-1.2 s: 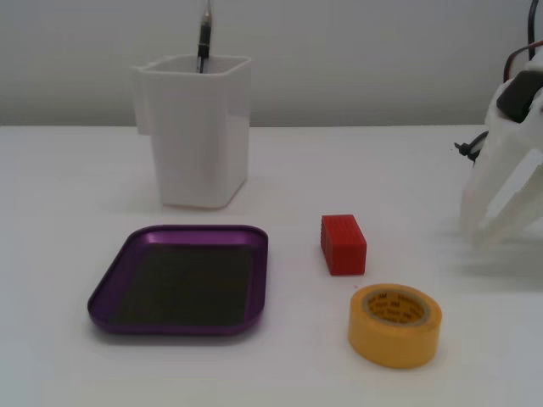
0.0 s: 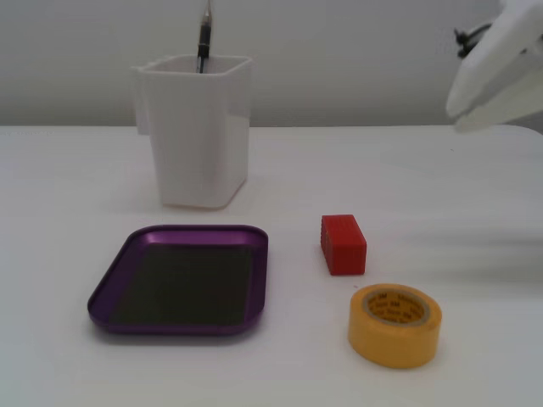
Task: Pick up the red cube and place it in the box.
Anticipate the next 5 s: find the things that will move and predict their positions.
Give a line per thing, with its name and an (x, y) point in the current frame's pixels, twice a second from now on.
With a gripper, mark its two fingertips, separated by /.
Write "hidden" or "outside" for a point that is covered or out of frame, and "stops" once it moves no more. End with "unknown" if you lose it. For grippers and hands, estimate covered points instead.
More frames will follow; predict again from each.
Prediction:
red block: (343, 244) (343, 244) (343, 244) (343, 244) (347, 243) (335, 182) (279, 93) (201, 221) (196, 242) (196, 248) (196, 248)
gripper: (455, 148)/(455, 147) (411, 206)/(379, 206) (357, 220)/(315, 221) (364, 238)/(320, 242) (368, 263)/(342, 267) (333, 167)/(322, 166) (271, 136)/(259, 130) (215, 240)/(204, 237) (215, 251)/(204, 248) (208, 186)/(176, 177) outside

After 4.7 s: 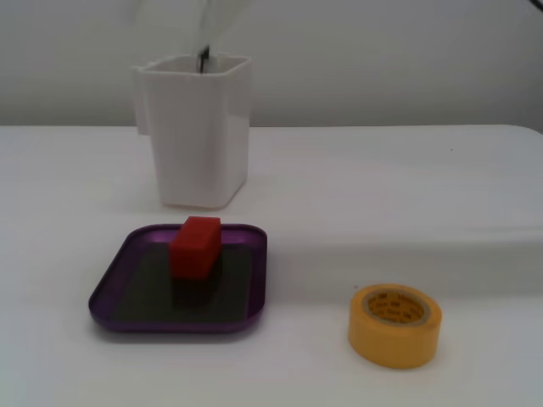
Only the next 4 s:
gripper: (188, 61)/(154, 41) outside (459, 56)/(425, 45) (486, 181)/(458, 169) (481, 226)/(456, 212) (494, 247)/(493, 247) stops

